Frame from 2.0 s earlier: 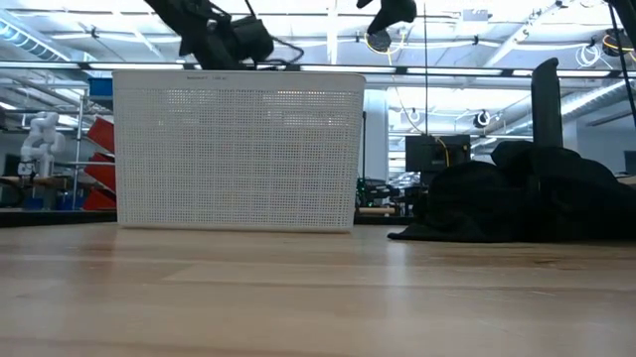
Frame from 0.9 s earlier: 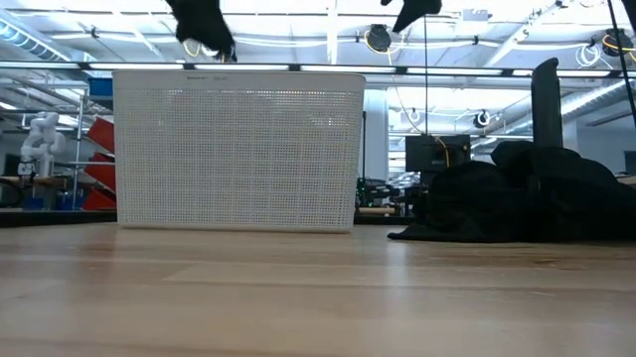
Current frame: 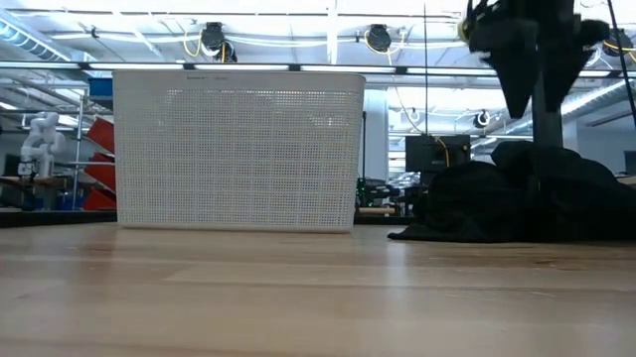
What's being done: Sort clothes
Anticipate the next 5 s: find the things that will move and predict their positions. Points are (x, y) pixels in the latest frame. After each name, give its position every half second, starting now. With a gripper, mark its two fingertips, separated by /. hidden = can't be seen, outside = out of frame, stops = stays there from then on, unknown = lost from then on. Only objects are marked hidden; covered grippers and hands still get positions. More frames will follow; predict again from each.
black Puma boxer shorts: (561, 194) (561, 194) (557, 155) (535, 124) (500, 117) (484, 107) (486, 99) (486, 96) (484, 94) (482, 92) (477, 84)
left gripper: outside (199, 4)/(205, 4) (200, 7)/(207, 8) (203, 7)/(210, 8) (223, 10)/(231, 11) (243, 20)/(251, 20) (252, 36)/(260, 36) (279, 30)/(285, 28) (310, 18)/(316, 15) (342, 7)/(346, 3) outside
right gripper: (516, 119)/(552, 113) (519, 174)/(535, 172) outside outside outside outside outside outside outside outside outside

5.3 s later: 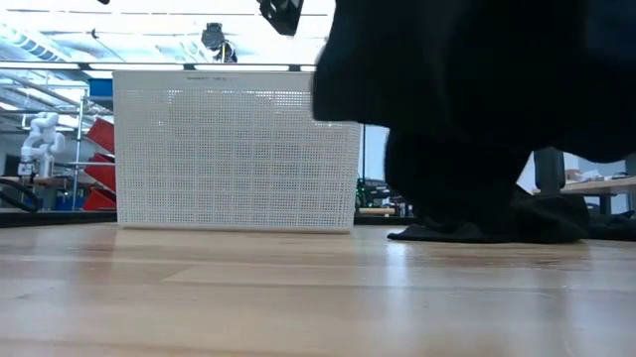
black Puma boxer shorts: (474, 79) (461, 114) (430, 174) (401, 205) (397, 206) (392, 206) (388, 206) (386, 207) (379, 202) (369, 169) (359, 136)
left gripper: outside (297, 28)/(303, 22) (242, 96)/(248, 90) (196, 149)/(204, 143) (195, 151)/(203, 146) (193, 153)/(202, 148) (192, 155)/(201, 150) (192, 154)/(201, 150) (192, 154)/(201, 149) outside outside
right gripper: outside outside outside (403, 45)/(416, 52) (418, 75)/(451, 96) (434, 104)/(486, 139) (448, 131)/(517, 176) (457, 153)/(526, 197) (462, 180)/(526, 233) outside outside

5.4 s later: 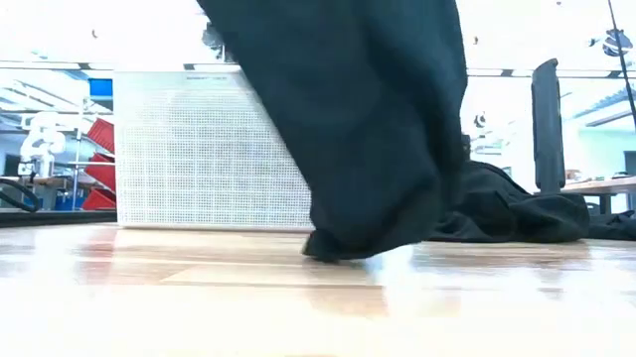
black Puma boxer shorts: (351, 109) (316, 116) (293, 127) (328, 174) (343, 216) (360, 222) (364, 230) (367, 238) (368, 243) (376, 243) (445, 231)
left gripper: outside outside outside outside (167, 119)/(177, 114) (189, 142)/(199, 138) (188, 134)/(197, 130) (175, 76)/(184, 71) outside outside outside
right gripper: outside outside outside (472, 14)/(482, 19) (479, 111)/(488, 114) (497, 127)/(507, 130) (500, 148)/(510, 151) (500, 171)/(512, 174) (505, 218)/(529, 221) (527, 236)/(544, 237) (559, 182)/(570, 185)

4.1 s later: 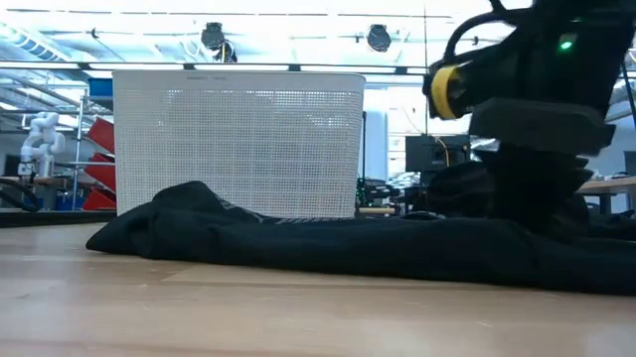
black Puma boxer shorts: (368, 244) (378, 243) (462, 228) (286, 188) (206, 203) (219, 205) (231, 207) (260, 206) (303, 150) (318, 88) (322, 46)
right gripper: (507, 228)/(534, 232) (532, 238)/(547, 238) (565, 169)/(576, 172) (303, 79)/(312, 84) (207, 169)/(218, 175) (219, 186)/(230, 192) (232, 203)/(243, 209) (264, 200)/(276, 205) (308, 103)/(318, 106) outside outside

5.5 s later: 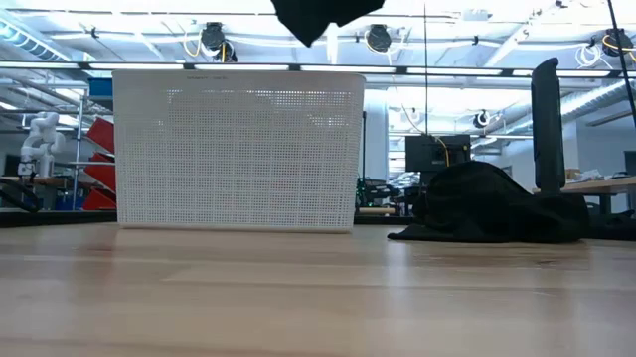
black Puma boxer shorts: (326, 3) (292, 65) hidden hidden hidden hidden hidden hidden hidden hidden hidden
white perforated basket: (238, 151) (238, 151) (242, 150) (251, 149) (253, 146) (245, 144) (245, 144) (255, 146) (265, 148) stops
right gripper: outside (291, 44)/(299, 49) (281, 109)/(291, 114) (302, 136)/(316, 139) (319, 126)/(335, 129) (310, 102)/(325, 107) (301, 90)/(316, 95) (301, 108)/(315, 113) (301, 126)/(314, 130) (320, 121)/(330, 124) (317, 82)/(326, 88)

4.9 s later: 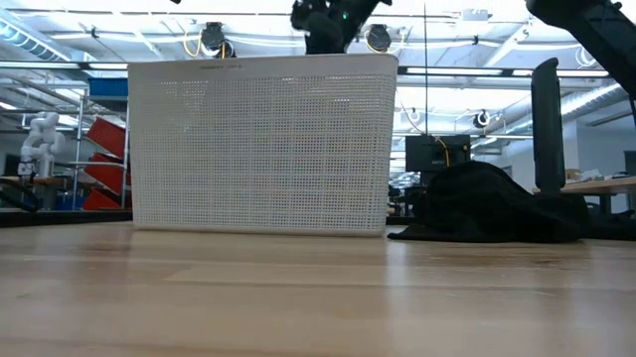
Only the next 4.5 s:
right gripper: (310, 94)/(319, 97) (346, 32)/(354, 51) (447, 43)/(455, 54) (484, 155)/(493, 168) (485, 157)/(494, 170) (485, 157)/(494, 170) (480, 157)/(489, 168) (459, 155)/(465, 159) (451, 146)/(457, 149) (462, 141)/(467, 144)

